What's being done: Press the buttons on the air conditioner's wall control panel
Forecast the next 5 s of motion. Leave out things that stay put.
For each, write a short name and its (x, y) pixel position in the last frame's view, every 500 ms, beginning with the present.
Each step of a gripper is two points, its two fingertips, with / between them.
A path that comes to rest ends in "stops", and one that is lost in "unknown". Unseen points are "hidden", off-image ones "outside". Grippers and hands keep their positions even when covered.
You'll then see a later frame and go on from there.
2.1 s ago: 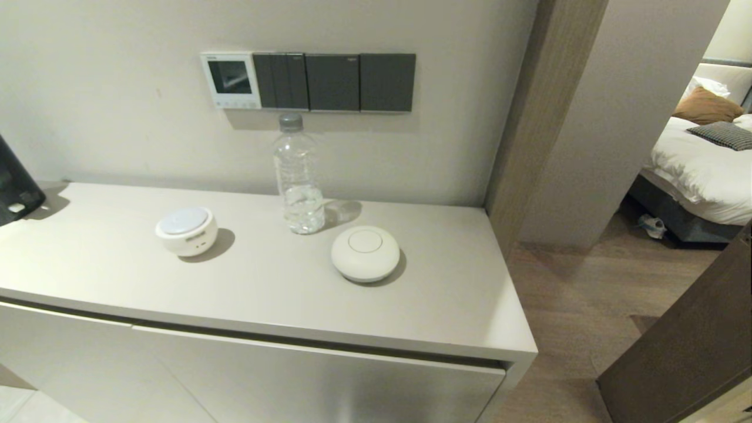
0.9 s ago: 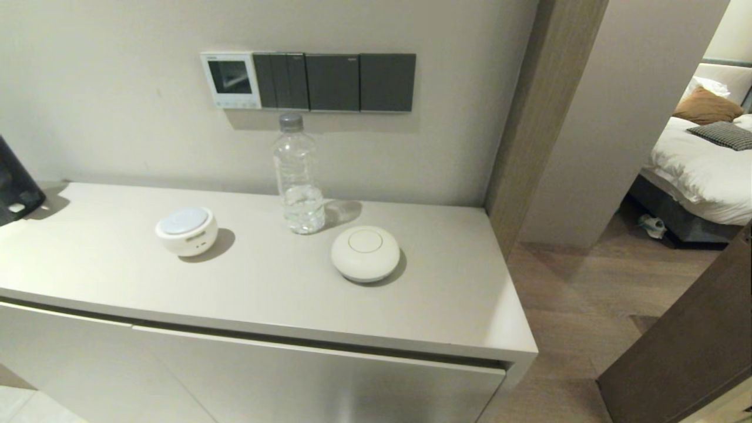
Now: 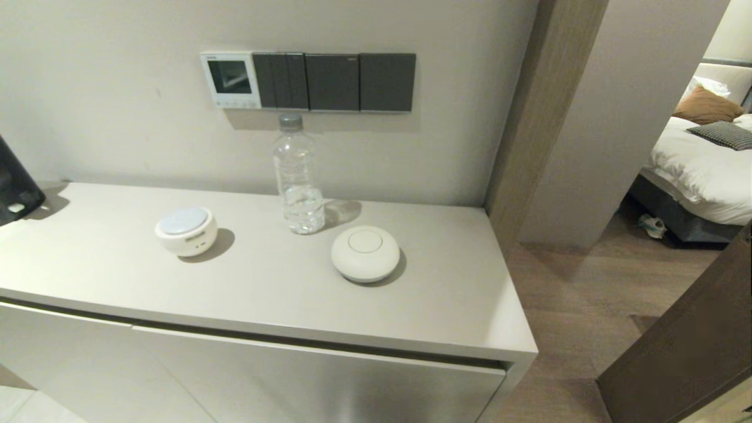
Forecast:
robot's left gripper: outside (74, 87)/(76, 87) (188, 86)/(189, 86) (230, 98)/(232, 98) (247, 108)/(248, 108) (249, 105)/(250, 105) (253, 109)/(254, 109) (245, 100)/(246, 99) (234, 100)/(235, 100) (235, 104)/(236, 103) (240, 108)/(240, 108)

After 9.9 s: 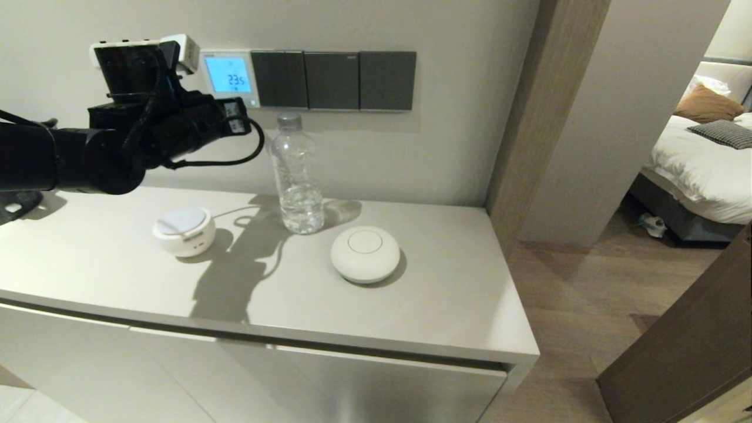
robot's left gripper: (240, 107)/(241, 107) (244, 109)/(245, 109) (235, 104)/(236, 104) (181, 85)/(182, 85) outside/(1, 117) outside (5, 421)/(7, 421) outside outside outside outside

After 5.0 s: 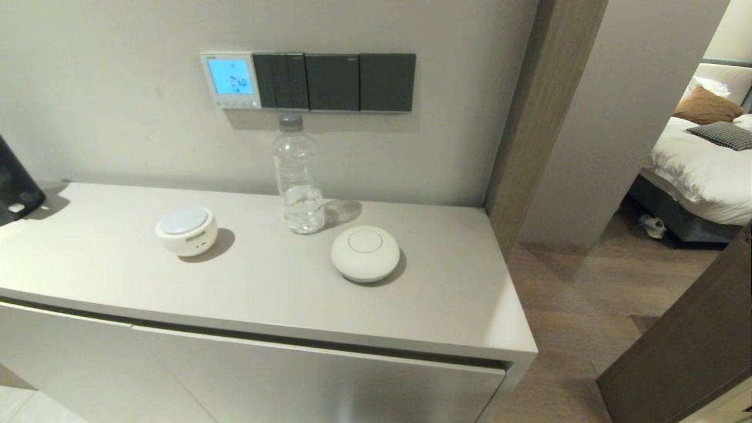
robot's left gripper: outside outside outside outside outside outside outside outside (119, 7)/(121, 6) (205, 75)/(206, 74) (249, 99)/(250, 99)

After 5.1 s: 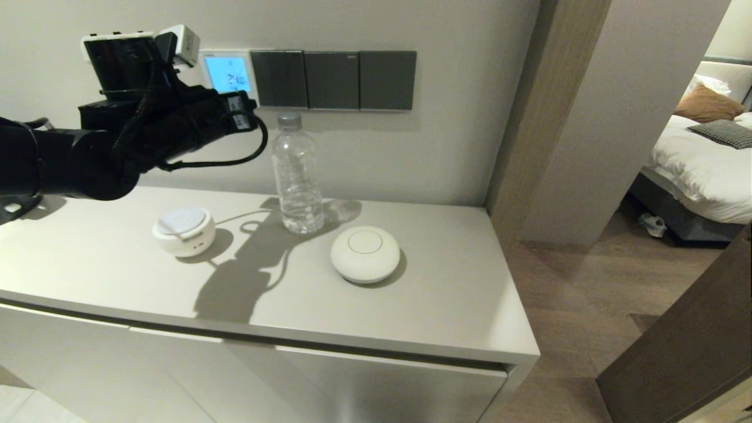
robot's left gripper: (251, 102)/(252, 102) (255, 104)/(256, 104) (253, 106)/(254, 106) (250, 106)/(251, 106) (243, 101)/(244, 101) (217, 72)/(218, 71) (137, 95)/(138, 95) (41, 222)/(43, 222) outside/(1, 345) (25, 422)/(27, 422) outside

